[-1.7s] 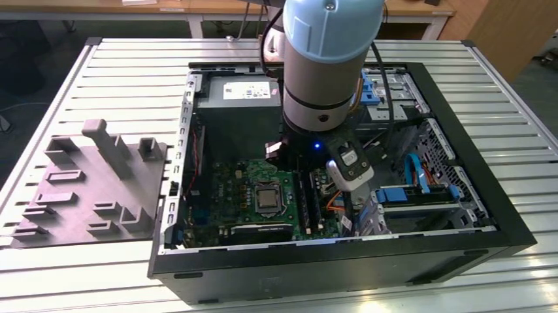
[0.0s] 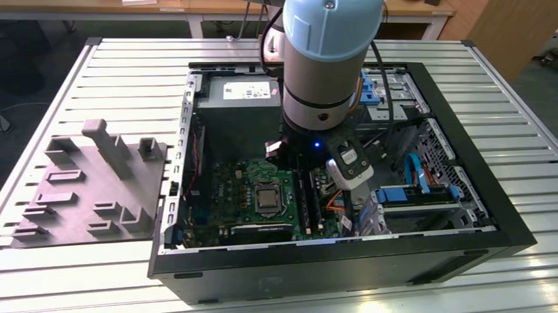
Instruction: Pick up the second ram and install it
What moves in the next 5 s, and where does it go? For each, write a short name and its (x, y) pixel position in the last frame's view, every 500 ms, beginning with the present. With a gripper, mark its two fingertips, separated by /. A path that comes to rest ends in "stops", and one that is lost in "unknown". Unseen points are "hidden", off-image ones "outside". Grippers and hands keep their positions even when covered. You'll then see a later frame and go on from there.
gripper: (305, 178)/(305, 178) (305, 178)/(305, 178) (304, 176)/(304, 176) (304, 175)/(304, 175) (304, 172)/(304, 172) (303, 169)/(303, 170) (302, 166)/(302, 166) stops

